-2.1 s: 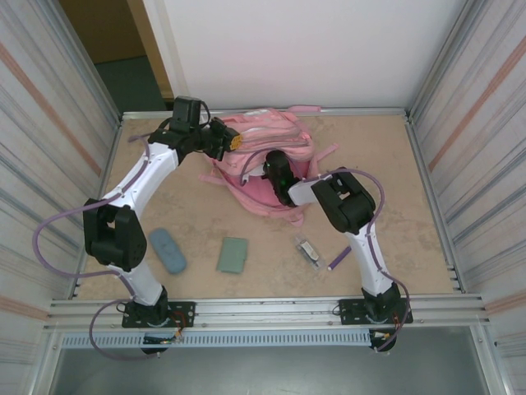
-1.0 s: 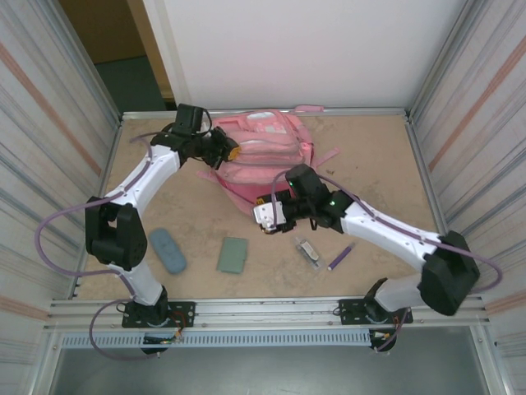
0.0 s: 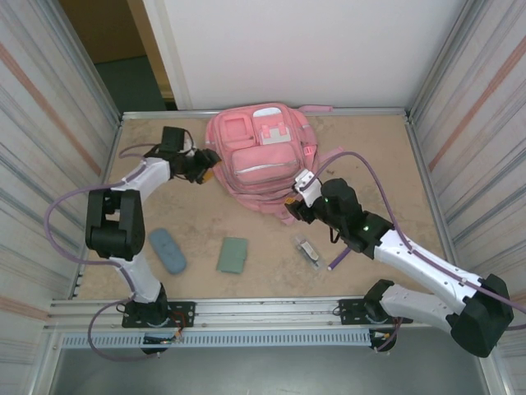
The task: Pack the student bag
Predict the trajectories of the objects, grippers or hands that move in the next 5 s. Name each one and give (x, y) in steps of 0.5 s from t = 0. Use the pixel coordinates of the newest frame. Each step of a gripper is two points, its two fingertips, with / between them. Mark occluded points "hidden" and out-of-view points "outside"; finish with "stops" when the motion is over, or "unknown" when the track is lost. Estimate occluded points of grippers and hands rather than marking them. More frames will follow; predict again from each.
pink backpack: (262, 157) (262, 156) (261, 156) (259, 156) (261, 158) (258, 162) (242, 166) (239, 167) (245, 166) (248, 167) (245, 171)
robot's left gripper: (213, 171)/(221, 162) (209, 156)/(217, 150) (206, 159)/(214, 153) (199, 159)/(206, 152) (209, 156)/(211, 154) (217, 176)/(217, 176) (221, 204)/(221, 204) (222, 205)/(222, 205) (228, 199)/(228, 199) (229, 204)/(229, 204) (223, 208)/(223, 207)
robot's right gripper: (289, 195)/(303, 182) (291, 183)/(308, 175) (269, 202)/(285, 197) (266, 204)/(282, 199) (277, 194)/(291, 192) (296, 184)/(309, 185) (287, 159)/(299, 160) (284, 158)/(297, 155) (246, 239)/(255, 225) (237, 221)/(247, 209) (230, 216)/(235, 210)

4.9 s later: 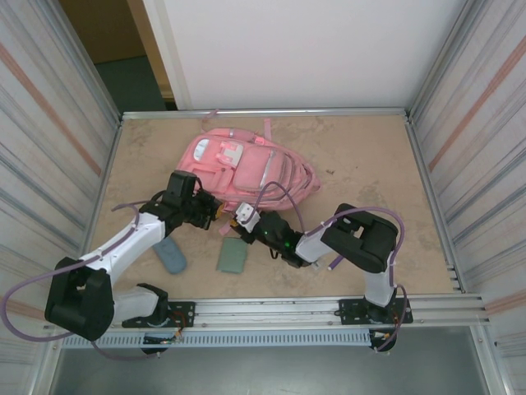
pink backpack: (245, 170) (247, 172) (246, 170) (248, 172) (247, 173) (246, 173) (246, 175) (245, 175) (246, 172) (253, 167) (259, 167)
robot's left gripper: (223, 207)/(223, 206) (225, 209)/(225, 208) (225, 207)/(225, 207) (228, 208)/(228, 208) (229, 210)/(229, 209) (227, 210)/(227, 209) (223, 213)/(223, 213) (224, 215)/(224, 215) (215, 208)/(215, 208) (213, 187)/(214, 187) (196, 177)/(203, 166)
robot's right gripper: (232, 216)/(237, 209) (231, 212)/(231, 212) (244, 215)/(244, 215) (230, 214)/(238, 209) (234, 215)/(239, 212) (237, 212)/(237, 211) (235, 220)/(237, 218) (237, 221)/(238, 220) (259, 222)/(259, 222) (272, 221)/(273, 220) (241, 211)/(241, 210)

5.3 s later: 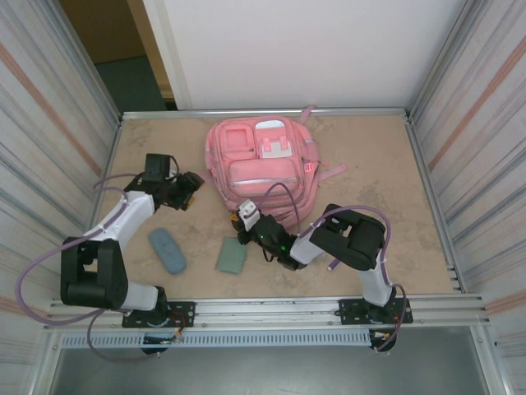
pink backpack: (261, 168) (261, 169) (258, 166) (256, 163) (259, 160) (259, 160) (260, 162) (265, 162) (271, 163) stops
robot's left gripper: (194, 195)/(202, 183) (220, 205)/(227, 194) (222, 198)/(224, 196) (215, 181)/(216, 180) (197, 185)/(205, 174) (216, 203)/(218, 199) (209, 194)/(209, 194) (216, 162)/(222, 156) (230, 200)/(240, 192) (235, 194)/(235, 194) (234, 188)/(235, 187)
robot's right gripper: (234, 213)/(234, 212) (231, 214)/(231, 213) (240, 215)/(241, 214) (267, 212)/(267, 212) (238, 206)/(239, 206) (232, 207)/(232, 206) (272, 211)/(272, 211) (272, 205)/(272, 205) (255, 203)/(255, 202) (253, 208)/(253, 208) (289, 206)/(290, 206)

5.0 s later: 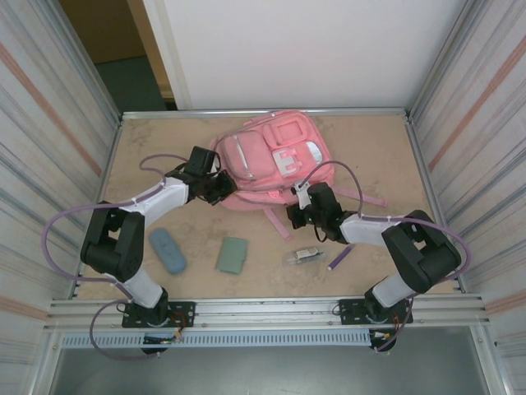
pink backpack: (275, 162) (278, 163) (277, 163) (277, 164) (277, 164) (277, 164) (277, 165) (278, 165) (281, 168) stops
robot's left gripper: (234, 188)/(235, 187) (222, 183)/(231, 176) (226, 173)/(236, 167) (234, 174)/(243, 169) (239, 169)/(239, 169) (245, 161)/(245, 161) (248, 159)/(248, 159) (250, 157)/(250, 157) (251, 155)/(251, 155) (251, 161)/(251, 161) (251, 162)/(251, 162)
robot's right gripper: (290, 206)/(290, 206) (303, 206)/(311, 203) (305, 195)/(316, 192) (300, 199)/(312, 195) (296, 193)/(307, 190) (289, 193)/(298, 192) (296, 191)/(302, 189) (301, 186)/(301, 186) (297, 192)/(297, 192) (289, 200)/(289, 200) (256, 197)/(256, 197)

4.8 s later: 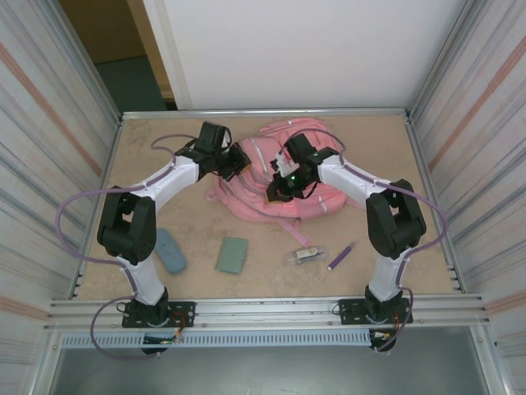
pink backpack: (283, 171) (285, 171) (287, 170) (287, 170) (287, 170) (287, 170) (290, 170) (294, 170) (295, 171) (294, 172) (285, 170)
robot's left gripper: (251, 163)/(251, 163) (245, 168)/(249, 164) (238, 188)/(247, 185) (250, 204)/(261, 206) (245, 205)/(256, 207) (248, 201)/(249, 201) (258, 183)/(258, 183) (270, 182)/(270, 182) (275, 183)/(276, 184) (282, 187)/(282, 187) (258, 174)/(259, 174)
robot's right gripper: (267, 199)/(267, 199) (246, 201)/(250, 202) (268, 184)/(276, 184) (284, 181)/(294, 181) (290, 181)/(300, 181) (292, 186)/(302, 186) (274, 198)/(290, 192) (283, 197)/(295, 183) (284, 200)/(290, 184) (288, 192)/(294, 178) (301, 184)/(301, 183)

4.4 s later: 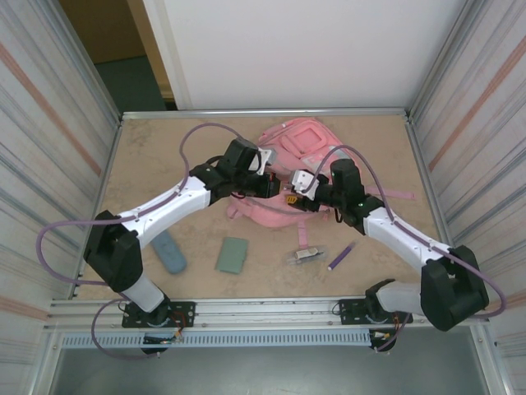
pink backpack: (296, 172) (287, 170) (278, 168) (251, 174) (244, 175) (243, 174) (260, 172) (268, 175) (269, 178) stops
robot's left gripper: (281, 187)/(281, 187) (270, 181)/(270, 181) (237, 168)/(237, 168) (257, 195)/(257, 195) (259, 194)/(259, 194) (251, 195)/(251, 195) (215, 196)/(215, 196) (250, 199)/(261, 200) (264, 203)/(274, 204) (264, 204)/(264, 204) (248, 200)/(250, 200)
robot's right gripper: (287, 193)/(293, 177) (298, 183)/(298, 183) (300, 178)/(300, 178) (301, 167)/(306, 159) (273, 195)/(274, 181) (260, 190)/(260, 190) (288, 187)/(288, 186) (285, 191)/(285, 191) (277, 196)/(277, 195) (276, 198)/(276, 197) (282, 195)/(282, 195)

